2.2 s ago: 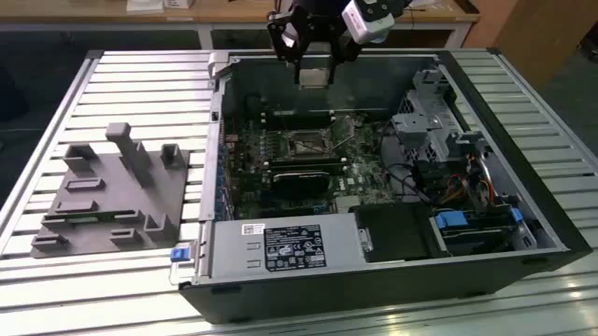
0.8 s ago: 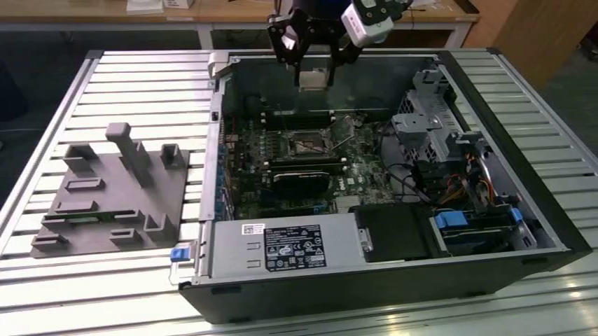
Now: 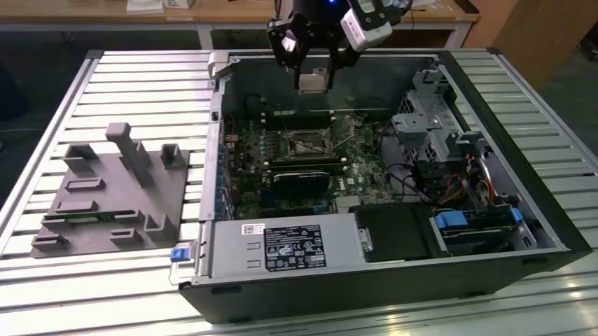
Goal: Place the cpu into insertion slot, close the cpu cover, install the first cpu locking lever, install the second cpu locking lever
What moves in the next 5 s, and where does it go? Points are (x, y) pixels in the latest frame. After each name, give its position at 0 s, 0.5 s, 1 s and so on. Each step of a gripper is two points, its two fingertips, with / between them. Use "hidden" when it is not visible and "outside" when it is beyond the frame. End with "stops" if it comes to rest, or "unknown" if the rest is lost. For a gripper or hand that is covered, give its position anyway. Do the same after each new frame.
silver square CPU: (313, 83) (313, 85) (312, 86) (312, 87) (312, 89) (312, 89) (312, 90) (312, 90) (312, 93) (311, 96) (311, 99)
gripper: (326, 96)/(299, 96) (326, 97)/(299, 98) (325, 99)/(299, 99) (325, 100)/(299, 100) (325, 101)/(299, 101) (325, 101)/(299, 102) (325, 102)/(299, 102) (325, 102)/(299, 103) (325, 103)/(299, 104) (324, 106)/(298, 106) (324, 110)/(298, 110)

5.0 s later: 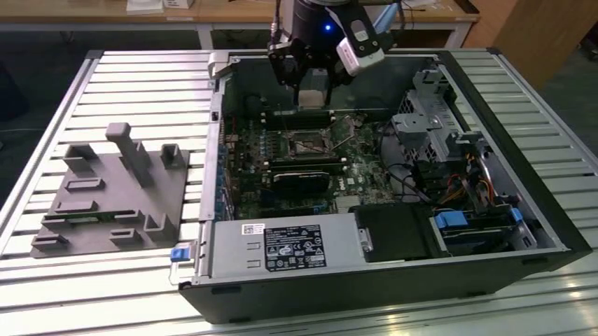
silver square CPU: (311, 99) (312, 102) (312, 106) (312, 110) (312, 114) stops
gripper: (324, 110)/(298, 110) (324, 113)/(299, 114) (325, 116)/(300, 117) (324, 119)/(300, 120) (324, 123)/(300, 124) (324, 123)/(300, 124) (324, 124)/(300, 124) stops

